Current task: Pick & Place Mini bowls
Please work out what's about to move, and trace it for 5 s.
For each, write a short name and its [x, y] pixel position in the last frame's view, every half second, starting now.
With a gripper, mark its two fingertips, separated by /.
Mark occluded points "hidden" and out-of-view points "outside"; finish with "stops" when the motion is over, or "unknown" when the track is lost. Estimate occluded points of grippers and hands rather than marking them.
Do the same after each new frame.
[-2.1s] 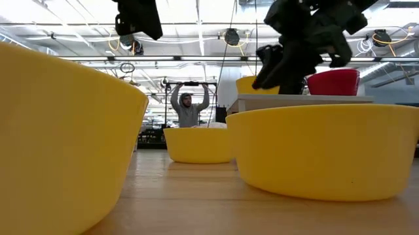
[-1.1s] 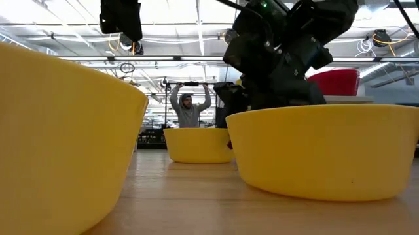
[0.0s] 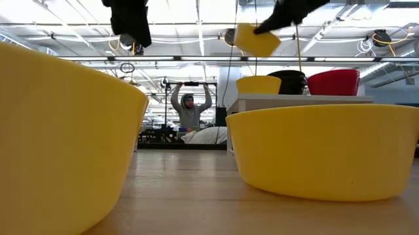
yellow mini bowl: [257, 41] [258, 77] [258, 76] [261, 76] [260, 82] stops
yellow mini bowl: [324, 151] [324, 151] [324, 151] [324, 151] [324, 151] [324, 151] [324, 151] [324, 151] [323, 136] [320, 56] [299, 37]
robot's left gripper: [149, 47]/[150, 45] [155, 54]/[156, 52] [155, 54]/[156, 53] [155, 54]/[156, 53] [155, 54]/[156, 53] [156, 55]/[156, 53] [155, 54]/[156, 52] [148, 45]/[148, 43] [146, 42]/[146, 40] stops
robot's right gripper: [257, 32]/[257, 32] [255, 68]/[255, 68] [255, 68]/[255, 68] [260, 67]/[260, 67] [260, 56]/[260, 57] [274, 14]/[269, 19] [316, 8]/[299, 23] [291, 72]/[273, 83] [281, 139]/[265, 144] [279, 112]/[278, 112] [267, 25]/[267, 25]

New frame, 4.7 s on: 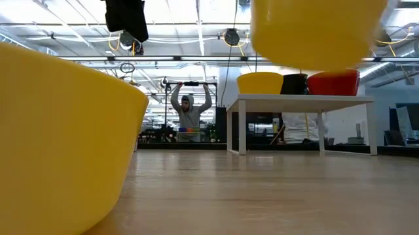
yellow mini bowl: [319, 25] [286, 45] [261, 63] [262, 71] [263, 80] stops
yellow mini bowl: [49, 140] [49, 140] [49, 140] [49, 140] [49, 140] [49, 140] [49, 140] [43, 136] [37, 125] [48, 110] [58, 96]
robot's left gripper: [146, 42]/[146, 40] [147, 41]/[147, 39] [150, 43]/[150, 41] [153, 46]/[153, 44] [153, 46]/[153, 44] [158, 42]/[158, 38] [72, 71]/[77, 41] outside [7, 133]/outside outside outside
robot's right gripper: [272, 48]/[272, 48] [263, 38]/[263, 38] [266, 61]/[266, 61] [266, 67]/[266, 67] [266, 69]/[268, 69] [268, 53]/[272, 55] [272, 37]/[275, 41] [270, 21]/[271, 27] [271, 16]/[271, 22] stops

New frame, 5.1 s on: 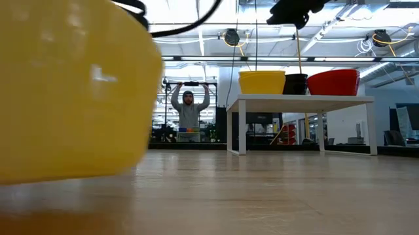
yellow mini bowl: [60, 93] [152, 118] [202, 128] [211, 125] [208, 116] [221, 122] [246, 83] [272, 34] [265, 59] [263, 64] [263, 68]
robot's left gripper: [33, 152]/[33, 152] [157, 146]/[157, 145] [189, 143]/[189, 143] [201, 136]/[201, 135] [201, 129]/[202, 128] [214, 119]/[216, 115] [213, 94]/[219, 70] [189, 54]/[195, 38] [186, 50]/[191, 34] [184, 50]/[188, 34] [179, 45]/[183, 29]
robot's right gripper: [272, 12]/[270, 20] [300, 19]/[287, 28] [284, 54]/[266, 56] [259, 102]/[243, 99] [256, 122]/[248, 120] [256, 125]/[256, 125] [275, 123]/[275, 123] [279, 10]/[279, 10] [264, 53]/[264, 53] [259, 59]/[259, 59] [264, 42]/[265, 45]

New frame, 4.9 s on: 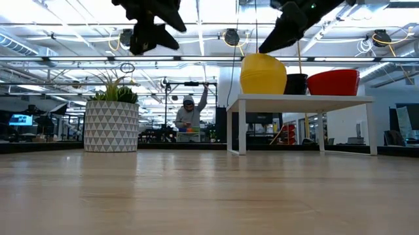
stack of red mini bowls: [333, 83] [333, 83] [333, 83] [334, 83] [343, 83] [362, 83] [368, 85] [387, 114] [400, 139] [400, 142] [401, 142]
robot's left gripper: [180, 48]/[185, 32] [153, 12]/outside outside outside [92, 36]/[93, 22] [111, 40]/[110, 25] [117, 93]/[120, 86] [118, 89]/[122, 88] [122, 75]/[125, 75] [120, 58]/[124, 58] [103, 46]/[108, 46]
robot's right gripper: [262, 49]/[263, 51] outside/[283, 7] outside/[309, 3] [316, 25]/[312, 35] [314, 45]/[311, 54] [313, 52]/[311, 60] [313, 56]/[311, 64] [315, 38]/[314, 45] [313, 44]/[315, 50] stops

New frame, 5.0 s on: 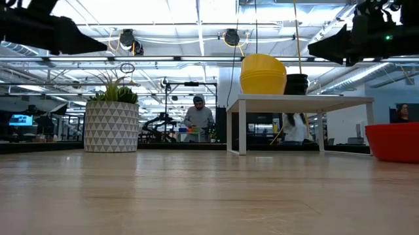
stack of red mini bowls: [401, 142] [401, 142] [401, 142] [401, 142] [401, 142] [402, 141] [404, 130] [380, 114] [356, 97] [336, 83] [336, 82]
robot's left gripper: [104, 46]/[108, 46] [102, 43]/[104, 40] stops
robot's right gripper: [310, 44]/[312, 48] [315, 52]/[310, 62] [320, 75]/[316, 83] [382, 103]/[374, 111] [412, 123]/[404, 125] outside/[413, 136] outside [368, 49]/[368, 49] [344, 76]/[343, 76] [338, 80]/[338, 80] [346, 67]/[344, 66]

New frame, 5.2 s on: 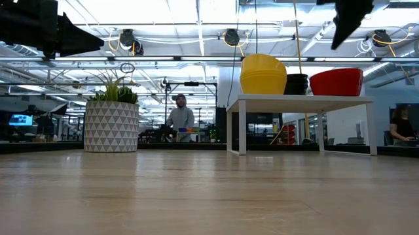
robot's left gripper: [102, 45]/[104, 41] [102, 45]/[104, 41] [102, 45]/[104, 41] [102, 45]/[104, 41] [102, 45]/[104, 41] [101, 44]/[104, 40] [97, 39]/[100, 32] [93, 38]/[97, 30] stops
robot's right gripper: [334, 46]/[333, 48] [332, 10]/[326, 21] [328, 37]/[321, 47] [327, 50]/[319, 59] [328, 62]/[320, 69] stops

